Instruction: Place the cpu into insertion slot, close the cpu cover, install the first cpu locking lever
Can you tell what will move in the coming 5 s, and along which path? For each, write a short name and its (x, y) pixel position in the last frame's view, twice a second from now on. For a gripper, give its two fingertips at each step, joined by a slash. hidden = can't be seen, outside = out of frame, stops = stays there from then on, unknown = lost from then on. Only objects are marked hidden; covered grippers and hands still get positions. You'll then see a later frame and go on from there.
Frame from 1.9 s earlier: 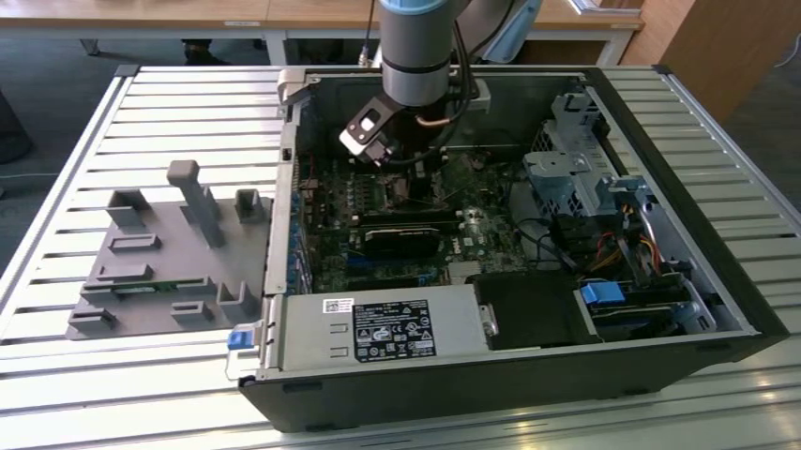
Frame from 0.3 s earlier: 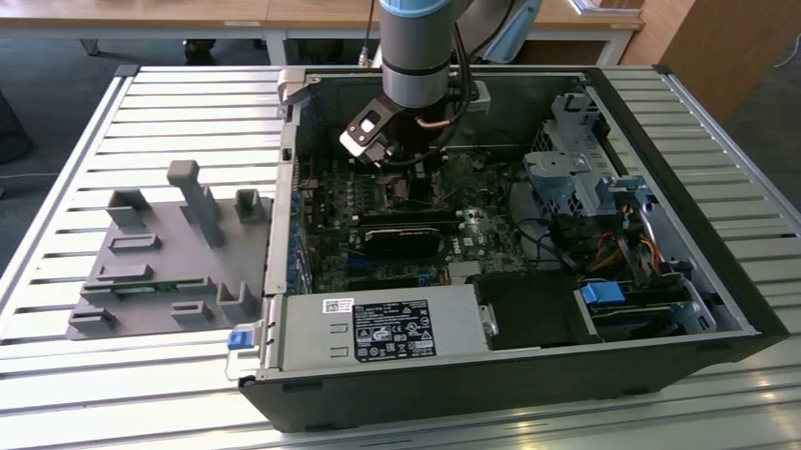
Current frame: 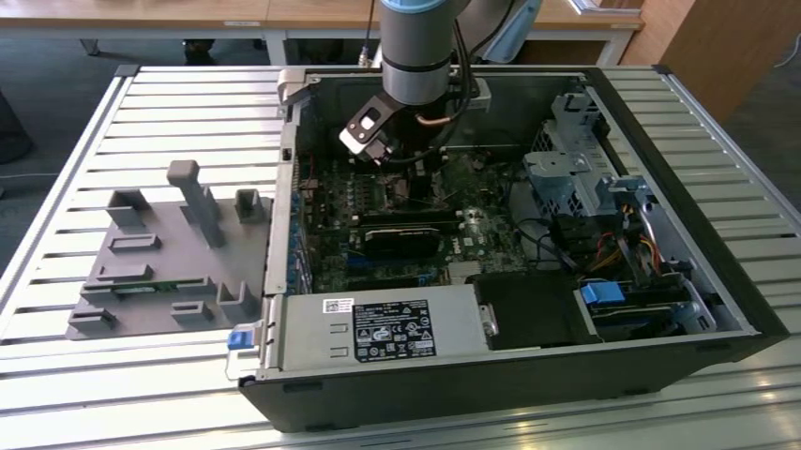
gripper: (414, 211)/(409, 185) (414, 206)/(410, 181) (414, 203)/(411, 185) (413, 197)/(412, 190) (413, 192)/(413, 192) (413, 191)/(413, 190) (413, 190)/(413, 189) (413, 189)/(413, 188) stops

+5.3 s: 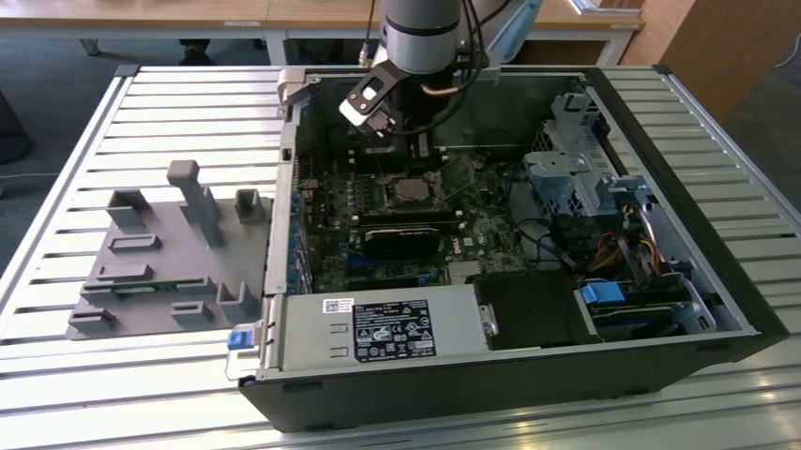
gripper: (414, 181)/(414, 180) (415, 176)/(415, 176) (415, 171)/(415, 170) (415, 170)/(415, 170) (416, 174)/(416, 174) (418, 177)/(418, 176) (427, 175)/(427, 175) (429, 171)/(429, 171) (438, 171)/(438, 170) (447, 170)/(447, 170) (452, 171)/(452, 170)

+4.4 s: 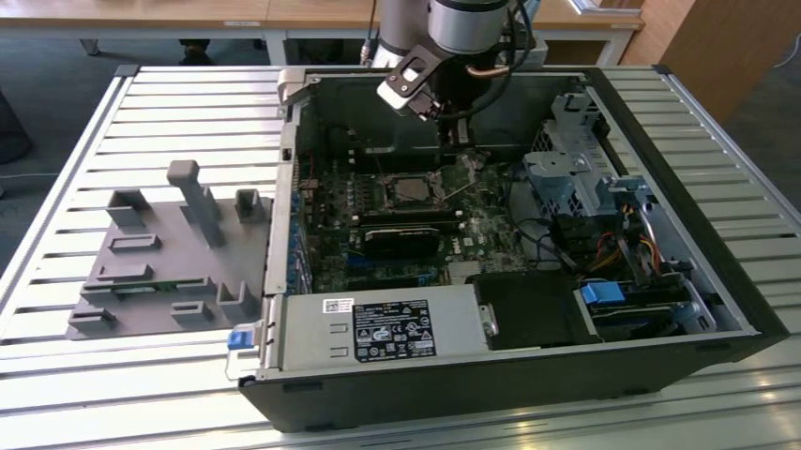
gripper: (445, 170)/(445, 170) (451, 170)/(451, 170) (456, 171)/(456, 171) (459, 172)/(459, 172) (459, 171)/(459, 171) (462, 169)/(462, 169) (466, 169)/(466, 169) (469, 170)/(469, 169) (473, 170)/(473, 169) stops

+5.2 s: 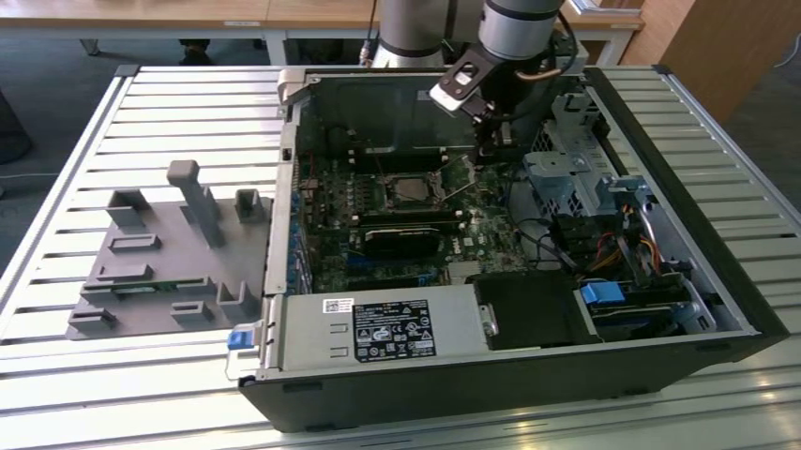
metal CPU socket cover: (457, 176) (457, 176) (457, 176) (457, 176) (457, 176) (455, 175) (453, 175) (451, 174) (447, 173) (443, 172) (439, 171)
gripper: (479, 170)/(479, 169) (481, 170)/(480, 169) (483, 169)/(483, 169) (484, 170)/(484, 170) (483, 172)/(483, 172) (483, 174)/(482, 173) (477, 174)/(477, 174) (469, 174)/(469, 174) (464, 175)/(464, 174) (458, 175)/(458, 175) (454, 176)/(453, 175)

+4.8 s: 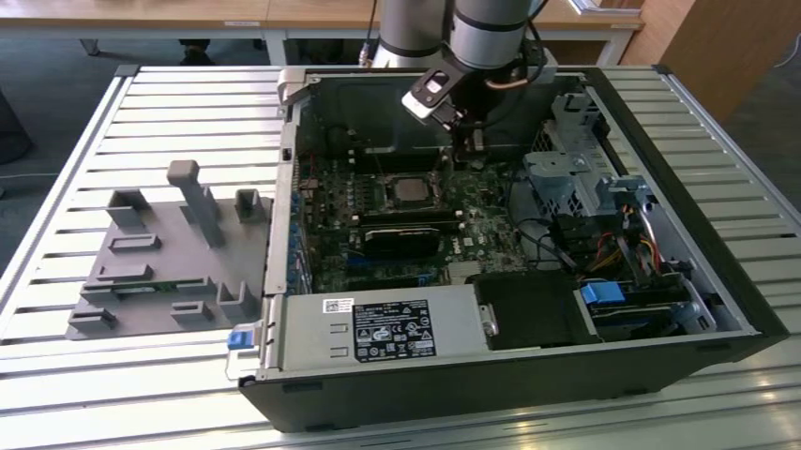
metal CPU socket cover: (441, 171) (438, 172) (435, 172) (432, 172) (417, 184) (411, 189) stops
gripper: (455, 175)/(455, 175) (451, 176)/(451, 176) (447, 177)/(447, 176) (444, 177)/(444, 177) (441, 178)/(441, 178) (438, 180)/(438, 179) (434, 181)/(434, 181) (429, 182)/(429, 182) (422, 183)/(422, 183) stops

